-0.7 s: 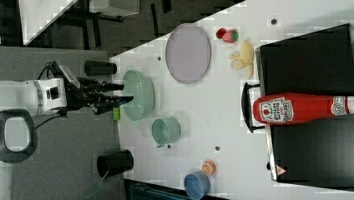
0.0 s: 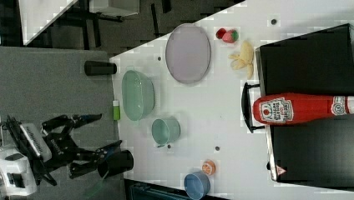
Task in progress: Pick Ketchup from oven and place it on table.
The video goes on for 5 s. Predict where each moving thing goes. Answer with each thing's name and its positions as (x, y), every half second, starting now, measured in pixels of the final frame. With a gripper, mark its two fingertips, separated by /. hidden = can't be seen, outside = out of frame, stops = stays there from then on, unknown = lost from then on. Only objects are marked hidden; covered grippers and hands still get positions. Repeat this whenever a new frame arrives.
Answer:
red ketchup bottle: (303, 108) (303, 108) (303, 108) (303, 108) (302, 107) (300, 105) (293, 103) (226, 91) (159, 78) (161, 82) (197, 93)
black two-finger robot gripper: (102, 116)/(122, 142) (171, 106)/(188, 140) (235, 98)/(247, 139) (272, 95)/(280, 134) (275, 94)/(281, 130) (271, 94)/(277, 129) (263, 94)/(268, 127) (207, 91)/(216, 115) (151, 87)/(163, 103) (156, 93)/(168, 105) (190, 102)/(200, 115)

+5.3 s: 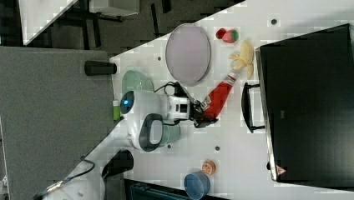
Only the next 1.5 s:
red ketchup bottle: (217, 99) (220, 103) (223, 107) (225, 109)
black two-finger robot gripper: (210, 108)/(217, 120) (171, 95)/(182, 109) (133, 82)/(147, 98) (112, 75)/(127, 92)

